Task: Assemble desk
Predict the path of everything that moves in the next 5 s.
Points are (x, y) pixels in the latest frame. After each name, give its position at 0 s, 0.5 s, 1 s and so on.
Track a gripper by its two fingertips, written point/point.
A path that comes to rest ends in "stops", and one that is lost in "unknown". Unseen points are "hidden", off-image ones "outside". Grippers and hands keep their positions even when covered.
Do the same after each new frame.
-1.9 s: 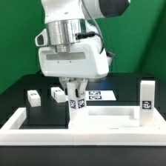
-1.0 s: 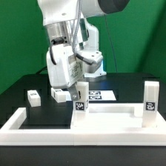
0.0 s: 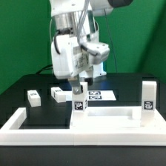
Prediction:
robot gripper: (78, 94)/(89, 85) (86, 80)/(95, 74) (100, 83)/(107, 76) (107, 93)/(112, 85) (111, 100)/(114, 91) (107, 108)/(108, 99) (106, 115)/(106, 106) (104, 116)/(104, 107) (101, 116)/(101, 106) (101, 114)/(101, 109) (101, 113)/(101, 110)

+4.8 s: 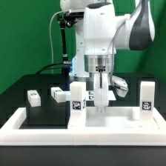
white desk top: (113, 122) (113, 122) (109, 119) (105, 116) (102, 114) (104, 113) (105, 112) (104, 112) (101, 111) (101, 112) (100, 114)
white desk leg: (78, 104) (78, 104) (83, 104) (92, 103) (110, 101) (124, 100) (132, 98) (137, 96) (137, 94) (136, 93) (135, 93)
white desk leg: (147, 105) (147, 105) (144, 99) (140, 94) (130, 89) (122, 87) hidden hidden hidden hidden (80, 89)
robot gripper: (101, 113)/(101, 110) (101, 113)/(101, 110) (93, 112)/(91, 110) (84, 111)/(81, 110) (79, 111)/(74, 110) (81, 114)/(75, 113) (84, 114)/(78, 114) (87, 114)/(82, 116) (91, 114)/(86, 117) (96, 116)/(92, 118) (100, 118)/(97, 120)

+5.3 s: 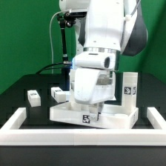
white desk top: (95, 114) (97, 115) (106, 118) (114, 121) stops
white desk leg: (129, 93) (130, 94) (136, 95) (140, 96) stops
white desk leg: (76, 90) (75, 91) (78, 94) (82, 96) stops
robot gripper: (98, 118)/(95, 121) (102, 120)/(99, 123) (116, 125)/(116, 128) (124, 125)/(126, 130) (123, 122)/(125, 131) (122, 121)/(124, 132) (117, 103)/(118, 111) (116, 91)/(106, 92) (111, 79)/(91, 77) (95, 66)/(76, 65) (87, 67)/(67, 68)

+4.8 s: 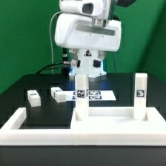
robot gripper: (96, 67)/(77, 67) (72, 66)/(51, 70) (70, 71)/(50, 74) (69, 74)/(48, 78) (69, 76)/(46, 78) (70, 75)/(43, 75) (69, 78)/(43, 79) (67, 82)/(42, 83) (69, 85)/(44, 86) (71, 87)/(46, 89) (70, 90)/(47, 91)

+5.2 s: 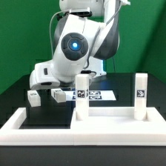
white desk leg: (58, 95) (58, 95) (58, 95) (58, 95) (58, 95) (57, 95) (59, 90) (64, 76) (94, 59) (98, 63) (106, 64)
robot gripper: (70, 90)/(46, 91) (68, 91)/(45, 92) (68, 92)/(45, 92) (67, 93)/(45, 93) (65, 93)/(48, 93) (62, 93)/(51, 93) (64, 87)/(53, 88) (70, 74)/(58, 74) (101, 58)/(88, 56) (106, 60)/(92, 59) (114, 61)/(99, 60)

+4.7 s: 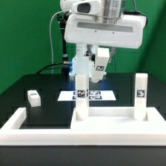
white desk leg: (100, 65) (110, 64) (120, 63) (129, 67) (136, 72) (141, 80) (147, 87) (150, 93) (151, 96) stops
robot gripper: (108, 61)/(93, 60) (118, 60)/(103, 59) (128, 58)/(112, 58) (137, 62)/(120, 61) (145, 67)/(127, 67) (150, 74)/(132, 73) (155, 80)/(137, 80) (158, 85)/(140, 85) (159, 89)/(142, 88) stops

